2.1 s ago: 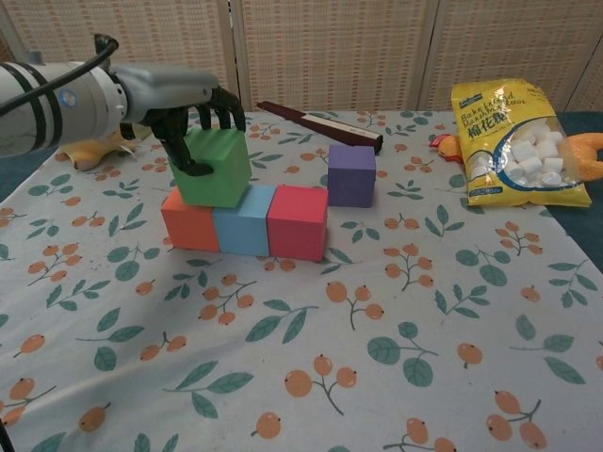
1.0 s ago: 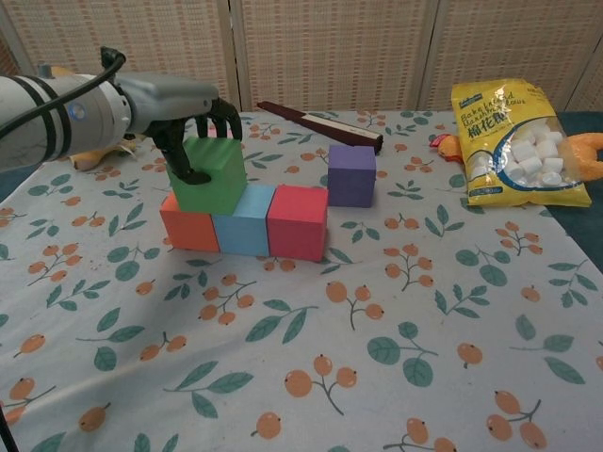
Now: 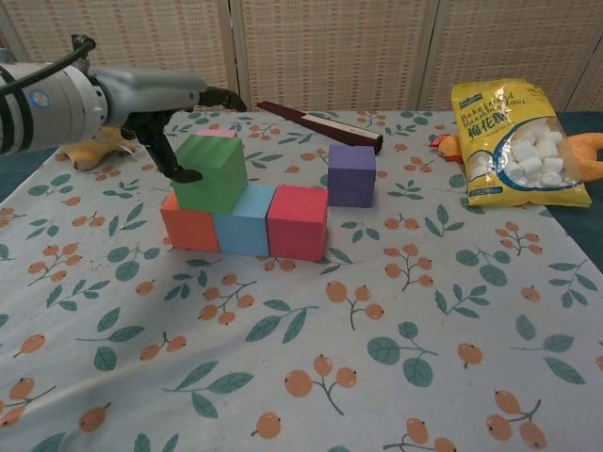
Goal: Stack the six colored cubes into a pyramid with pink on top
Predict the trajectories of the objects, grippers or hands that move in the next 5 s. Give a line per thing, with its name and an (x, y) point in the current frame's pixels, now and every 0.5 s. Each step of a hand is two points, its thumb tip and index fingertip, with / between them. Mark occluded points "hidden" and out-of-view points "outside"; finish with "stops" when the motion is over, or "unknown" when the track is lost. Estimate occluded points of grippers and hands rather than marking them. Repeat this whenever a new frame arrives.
purple cube: (351, 175) (351, 175) (351, 175) (351, 175) (351, 175) (351, 175) (351, 175) (350, 170) (340, 150) (320, 149) (295, 167)
left robot hand: (199, 176)/(245, 109) (179, 138)/(229, 68) (175, 159)/(236, 96) (186, 153)/(242, 86) (48, 127)/(92, 62) outside outside outside outside outside outside
right robot hand: outside outside outside outside (523, 146)/(478, 56) (437, 169)/(402, 97) (385, 184)/(359, 121) (357, 184)/(339, 126) (344, 159)/(328, 111) (327, 158)/(307, 102) (299, 176)/(285, 116)

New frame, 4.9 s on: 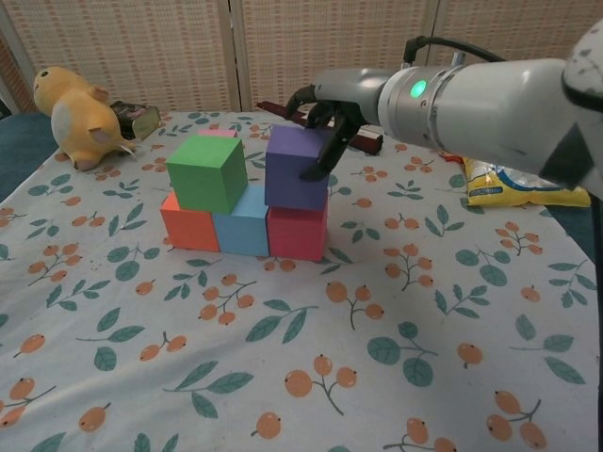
purple cube: (298, 167) (283, 169) (276, 172) (271, 176) (267, 177) stops
right robot hand: (302, 176)/(287, 117) (287, 178)/(274, 115) (280, 182)/(267, 115) (272, 186)/(261, 116) (268, 188)/(258, 118) (265, 187)/(256, 117) (265, 187)/(256, 117) (265, 186)/(256, 118) (266, 185)/(256, 117) (270, 181)/(260, 113) (267, 182)/(258, 112)

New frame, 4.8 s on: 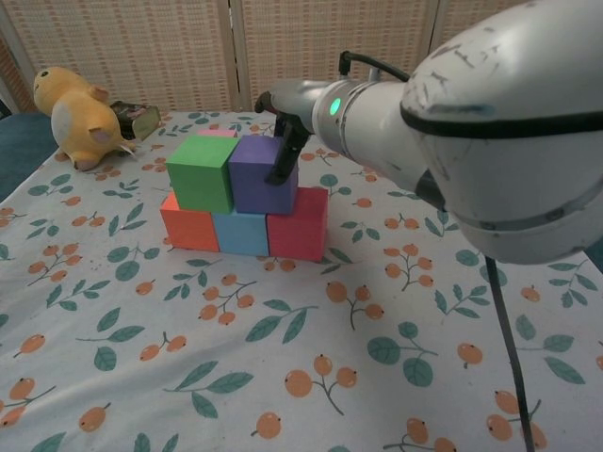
left robot hand: outside outside outside outside outside outside (16, 192)/(76, 121) (91, 215)/(153, 137) (114, 223)/(169, 148) (123, 229)/(177, 153) (106, 230)/(159, 158)
right robot hand: (268, 181)/(258, 111) (267, 183)/(257, 113) (265, 183)/(256, 113) (264, 185)/(254, 115) (264, 185)/(254, 116) (275, 175)/(263, 104) (334, 134)/(318, 63) (347, 155)/(327, 99) (318, 187)/(302, 130) (308, 199)/(292, 142) (331, 193)/(312, 136)

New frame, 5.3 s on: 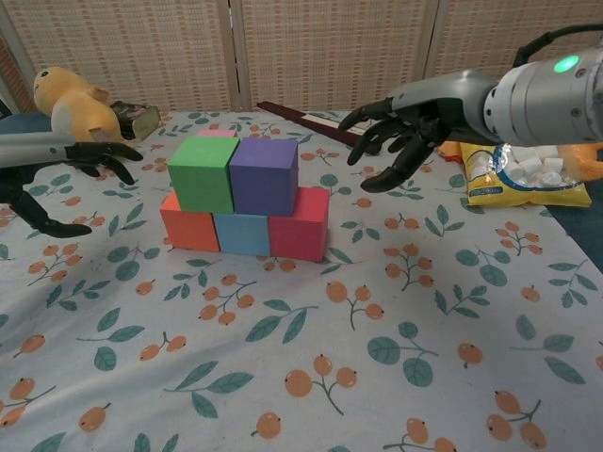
left robot hand: (89, 230)/(141, 158) (74, 255)/(122, 189) (102, 265)/(148, 201) (113, 264)/(159, 201) (117, 263)/(163, 200) (107, 257)/(153, 193) (82, 223)/(124, 157) (107, 135)/(147, 77) (152, 100)/(185, 57) (188, 133)/(217, 97) (191, 156)/(227, 120)
right robot hand: (363, 186)/(340, 128) (384, 216)/(361, 160) (359, 240)/(340, 185) (341, 243)/(325, 186) (334, 243)/(318, 186) (345, 238)/(328, 179) (401, 196)/(375, 133) (504, 120)/(462, 42) (555, 92)/(502, 7) (556, 101)/(498, 13) (548, 105)/(491, 18)

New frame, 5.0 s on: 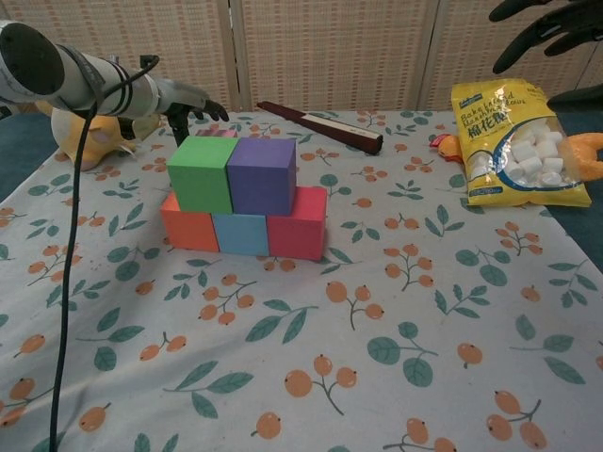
pink cube: (216, 155) (216, 155) (214, 111) (200, 63) (195, 52) (207, 83) (215, 105) (219, 107) (223, 115) (226, 119) (226, 121)
left robot hand: (191, 156)/(227, 120) (204, 154)/(226, 132) (209, 115)/(225, 81) (187, 64)/(216, 23) (183, 47)/(217, 6) (199, 78)/(232, 40) (211, 99)/(237, 63) (218, 102)/(240, 66) (223, 110)/(243, 73) (225, 115)/(246, 78) (225, 116)/(247, 79)
right robot hand: (548, 105)/(491, 18) (549, 101)/(495, 16) (550, 96)/(496, 8) (571, 108)/(511, 14) (578, 118)/(514, 21) (585, 100)/(520, 2) (590, 104)/(523, 5) (589, 108)/(522, 12) (589, 112)/(522, 18) (590, 115)/(524, 21) (591, 116)/(525, 22)

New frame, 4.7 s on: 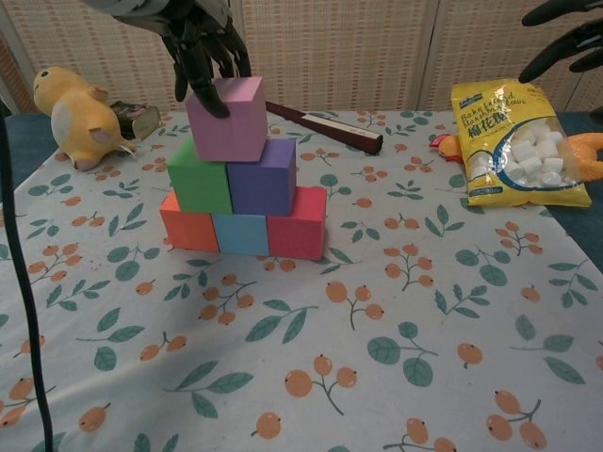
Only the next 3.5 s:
left robot hand: (226, 115)/(247, 78) (224, 117)/(248, 80) (224, 119)/(252, 79) (219, 123)/(252, 77) (216, 120)/(252, 73) (211, 87)/(258, 32) (44, 30)/(89, 0) outside
right robot hand: (591, 116)/(524, 23) (592, 116)/(525, 22) (592, 116)/(526, 22) (592, 116)/(526, 21) (597, 115)/(530, 17) (601, 102)/(546, 2) outside outside

